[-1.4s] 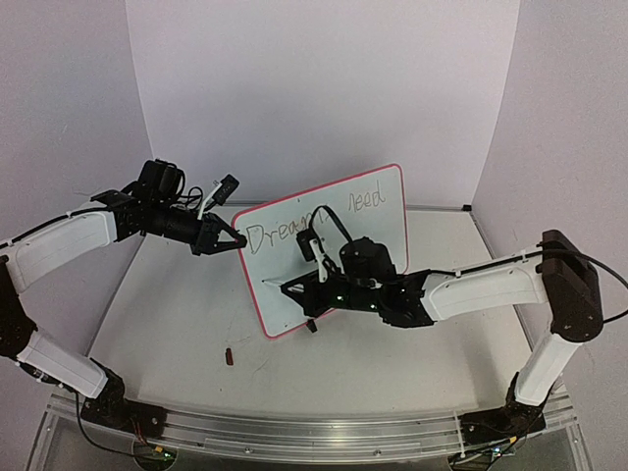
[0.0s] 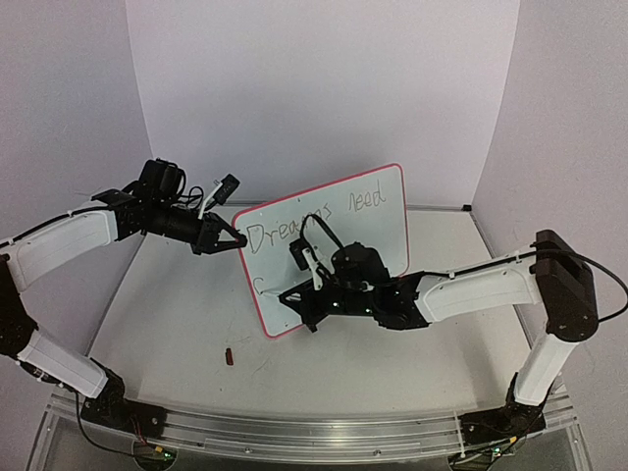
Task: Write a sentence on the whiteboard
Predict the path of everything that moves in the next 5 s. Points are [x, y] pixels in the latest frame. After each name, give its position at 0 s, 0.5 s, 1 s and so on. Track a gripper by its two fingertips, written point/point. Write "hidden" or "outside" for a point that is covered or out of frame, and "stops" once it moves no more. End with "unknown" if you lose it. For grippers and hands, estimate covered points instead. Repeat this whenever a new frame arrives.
white marker: [283, 295] [284, 295] [285, 294] [286, 293] [290, 288] [294, 283] [294, 283] [292, 287] stops
right gripper: [279, 299]/[280, 294] [280, 298]/[281, 293] [281, 297]/[282, 292] [283, 296]/[284, 291] [286, 291]/[287, 287] [290, 287]/[291, 282] [290, 287]/[291, 282] [288, 290]/[289, 285] [287, 292]/[288, 287] [288, 293]/[289, 287] [292, 293]/[293, 287]

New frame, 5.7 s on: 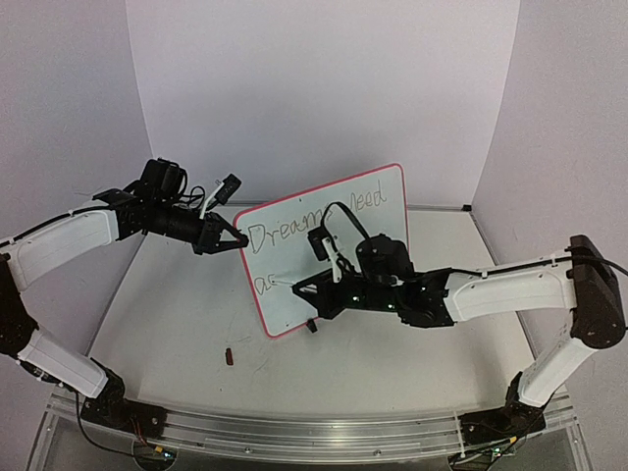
white marker: [295, 286] [300, 282] [296, 281] [298, 279] [302, 276] [299, 271] [296, 273] [301, 279] [307, 278] [308, 274] [309, 280]
right gripper: [291, 289]/[292, 285] [296, 286]/[297, 281] [292, 285]/[293, 279] [295, 282]/[296, 277] [299, 279]/[300, 275] [296, 274]/[297, 269] [293, 276]/[294, 271] [298, 283]/[299, 278] [304, 282]/[305, 276] [305, 278]/[306, 273] [307, 284]/[308, 279]

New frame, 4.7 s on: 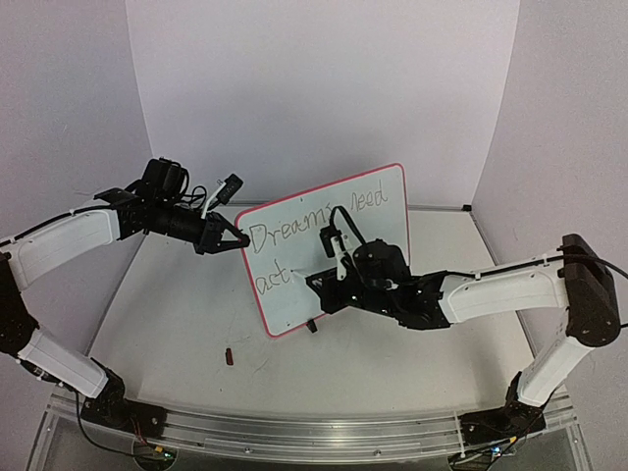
white marker: [308, 278] [310, 282] [313, 285] [307, 270] [305, 273] [311, 275] [316, 276] [314, 277] [315, 279] [317, 277] [318, 269]
right gripper: [305, 282]/[306, 277] [307, 286]/[308, 281] [310, 289]/[311, 284] [304, 274]/[305, 269] [302, 277]/[303, 272] [308, 278]/[309, 273] [314, 280]/[315, 275] [311, 281]/[312, 276] [313, 283]/[314, 278] [314, 280]/[315, 275] [315, 273]/[316, 267]

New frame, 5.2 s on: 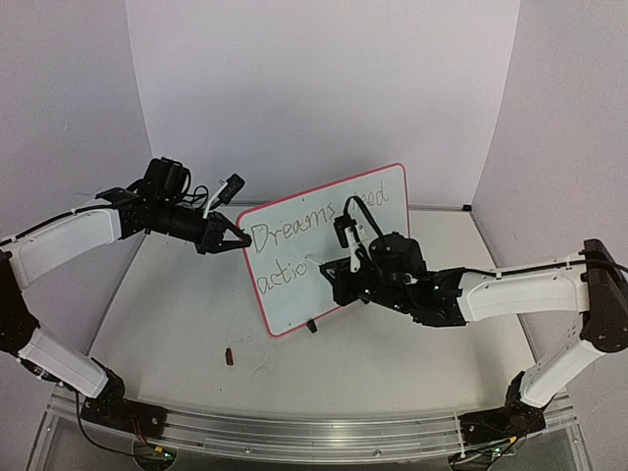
white marker: [322, 266] [322, 267] [323, 271] [325, 278] [323, 274] [322, 270] [324, 268] [327, 269] [330, 274] [340, 269] [364, 262]
right gripper: [319, 270]/[320, 264] [320, 270]/[320, 265] [321, 274]/[322, 269] [323, 281]/[324, 276] [321, 277]/[322, 272] [319, 274]/[320, 269] [321, 271]/[322, 266] [325, 272]/[326, 267] [329, 277]/[329, 272] [338, 272]/[339, 267] [359, 265]/[360, 259]

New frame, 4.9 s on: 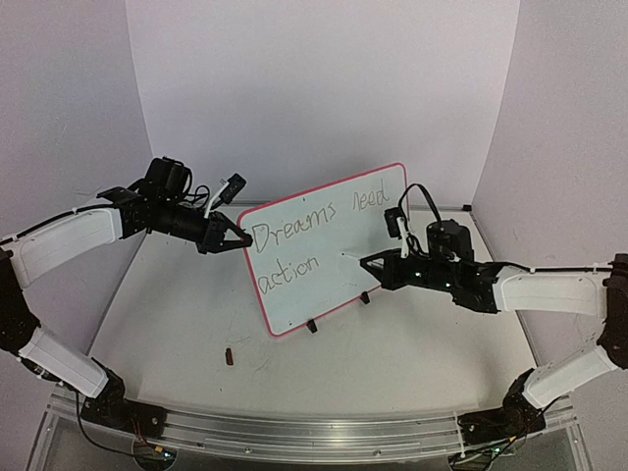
white marker: [364, 261] [363, 266] [360, 261] [359, 259] [361, 253] [364, 251] [367, 250] stops
right gripper: [359, 264]/[360, 258] [358, 269]/[359, 263] [356, 264]/[357, 259] [355, 262]/[356, 257] [357, 256]/[358, 251] [360, 254]/[361, 249] [363, 253]/[364, 247] stops

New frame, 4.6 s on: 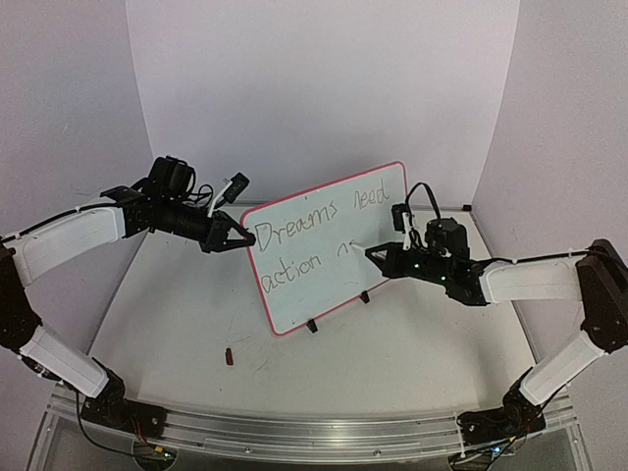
white marker: [368, 250] [369, 249] [371, 248] [373, 245] [376, 239] [375, 245] [377, 248] [378, 251] [378, 240] [379, 241] [380, 246]
right gripper: [364, 254]/[365, 248] [365, 253]/[366, 247] [367, 251]/[368, 246] [369, 248]/[370, 243] [372, 241]/[373, 236] [371, 248]/[372, 243] [373, 251]/[374, 247] [375, 255]/[376, 250] [375, 243]/[376, 238] [377, 245]/[378, 240] [378, 249]/[379, 244]

